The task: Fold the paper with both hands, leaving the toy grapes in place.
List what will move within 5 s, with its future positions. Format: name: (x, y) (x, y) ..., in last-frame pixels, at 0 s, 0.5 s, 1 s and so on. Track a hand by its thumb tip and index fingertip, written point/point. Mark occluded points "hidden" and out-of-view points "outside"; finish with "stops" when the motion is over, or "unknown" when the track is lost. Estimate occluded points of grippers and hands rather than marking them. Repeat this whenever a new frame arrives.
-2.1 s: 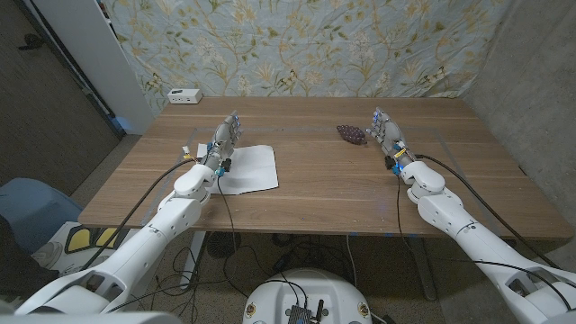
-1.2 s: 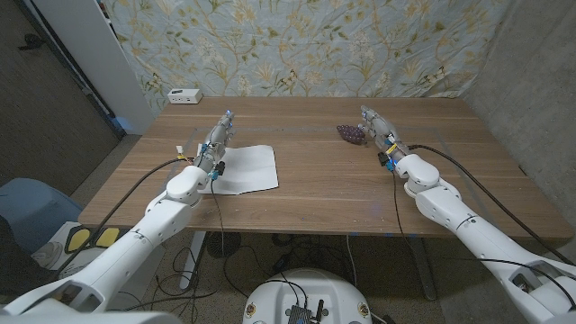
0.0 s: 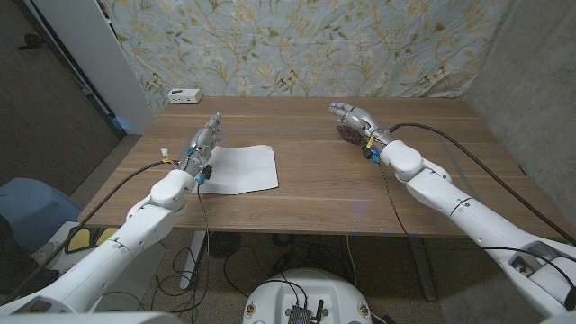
left hand: (220, 129)/(219, 113) (218, 129)/(215, 113) (215, 129)/(213, 113) (213, 130)/(212, 113) (206, 132)/(206, 116) (197, 136)/(197, 119) (187, 141)/(187, 124) (181, 148)/(181, 131) (175, 155)/(175, 138) (173, 160)/(172, 144) (179, 162)/(176, 147)
right hand: (337, 121)/(332, 105) (319, 114)/(320, 105) (307, 121)/(309, 109) (298, 126)/(297, 112) (289, 132)/(288, 117) (282, 137)/(279, 123) (276, 142)/(273, 128) (273, 145)/(270, 133) (271, 149)/(267, 138) (269, 153)/(266, 142) (270, 156)/(267, 147)

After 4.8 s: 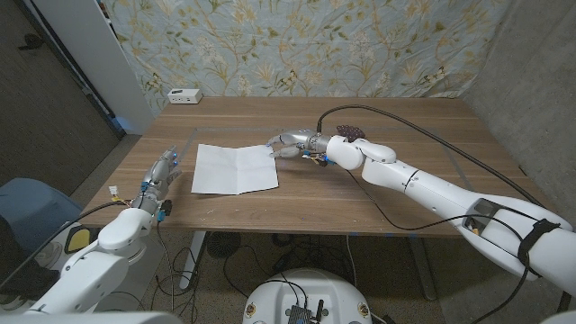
white paper sheet: (235, 169) (235, 169) (235, 169) (235, 169) (234, 167) (237, 167) (239, 166) (242, 165) (244, 165) (246, 165) (250, 165)
left hand: (176, 162)/(175, 147) (184, 163)/(178, 147) (191, 160)/(181, 145) (191, 157)/(184, 141) (193, 154)/(185, 136) (201, 151)/(199, 134) (210, 147)/(212, 133) (219, 144)/(225, 131) (224, 145)/(231, 136) (228, 146)/(236, 139) (230, 146)/(240, 142)
right hand: (270, 155)/(267, 145) (269, 158)/(266, 149) (267, 163)/(264, 155) (265, 171)/(261, 163) (266, 176)/(262, 167) stops

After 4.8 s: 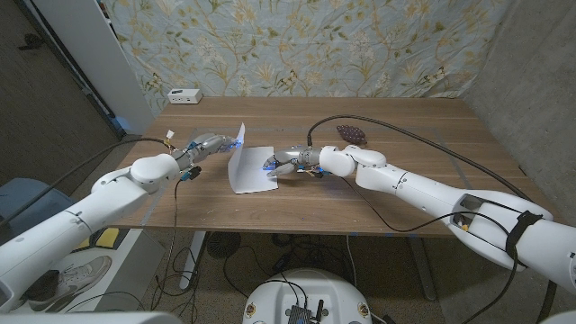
white paper sheet: (248, 166) (252, 165) (255, 165) (257, 166) (260, 167) (262, 167) stops
left hand: (229, 147)/(239, 141) (233, 145)/(243, 144) (239, 145)/(247, 147) (246, 147)/(251, 150) (253, 148)/(255, 153) (258, 148)/(255, 153) (260, 147)/(256, 152) stops
right hand: (267, 176)/(264, 167) (268, 176)/(264, 167) (270, 171)/(266, 163) (273, 161)/(269, 152) (277, 150)/(273, 141) (288, 141)/(283, 131) (289, 146)/(286, 133) (287, 156)/(286, 141) (286, 166)/(283, 147) (284, 175)/(281, 154) (279, 180)/(276, 159)

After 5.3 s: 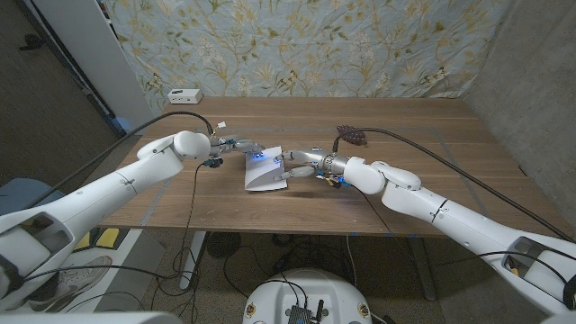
white paper sheet: (265, 169) (266, 170) (267, 172) (266, 168) (263, 166) (262, 165) (262, 165) (263, 166) (262, 165) (261, 163) (260, 158)
left hand: (265, 148)/(261, 154) (265, 149)/(262, 155) (266, 151)/(262, 157) (265, 153)/(261, 154) (259, 157)/(260, 144) (251, 165)/(259, 144) (242, 174)/(257, 145) (242, 184)/(259, 150) (239, 189)/(261, 158) (238, 188)/(262, 158) (240, 181)/(258, 159)

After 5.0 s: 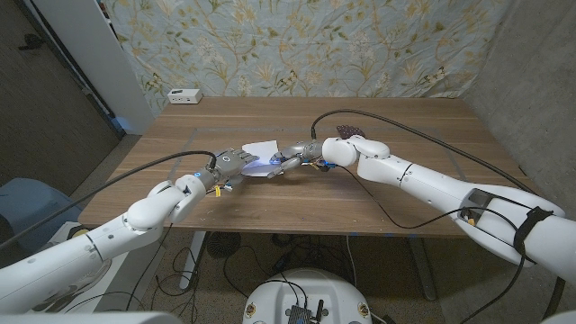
left hand: (240, 181)/(258, 159) (245, 174)/(256, 160) (246, 167)/(255, 156) (247, 160)/(254, 151) (251, 154)/(255, 146) (253, 154)/(255, 148) (254, 157)/(254, 151) (249, 159)/(251, 152) (249, 158)/(250, 151) (255, 159)/(251, 153) (259, 161)/(253, 157)
right hand: (268, 176)/(270, 161) (268, 176)/(271, 160) (272, 169)/(272, 153) (276, 161)/(272, 144) (276, 157)/(273, 137) (282, 151)/(280, 129) (283, 149)/(278, 136) (276, 155)/(270, 140) (268, 159)/(262, 143) (266, 161)/(260, 146) (269, 164)/(265, 151)

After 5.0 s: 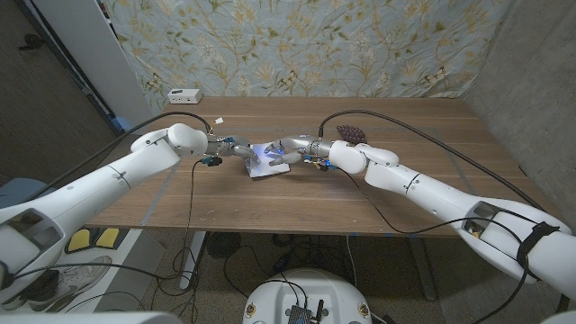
white paper sheet: (266, 160) (266, 163) (261, 166) (261, 166) (261, 167) (261, 167) (261, 167) (260, 168) (259, 170) (257, 164) (257, 164)
left hand: (259, 161)/(253, 157) (264, 162)/(249, 162) (253, 160)/(241, 161) (257, 157)/(248, 160) (261, 153)/(254, 160) (265, 152)/(259, 161) (265, 160)/(260, 169) (265, 164)/(259, 174) (265, 167)/(258, 177) (264, 158)/(256, 165) (257, 141)/(250, 150)
right hand: (269, 164)/(265, 151) (274, 167)/(271, 157) (275, 168)/(273, 162) stops

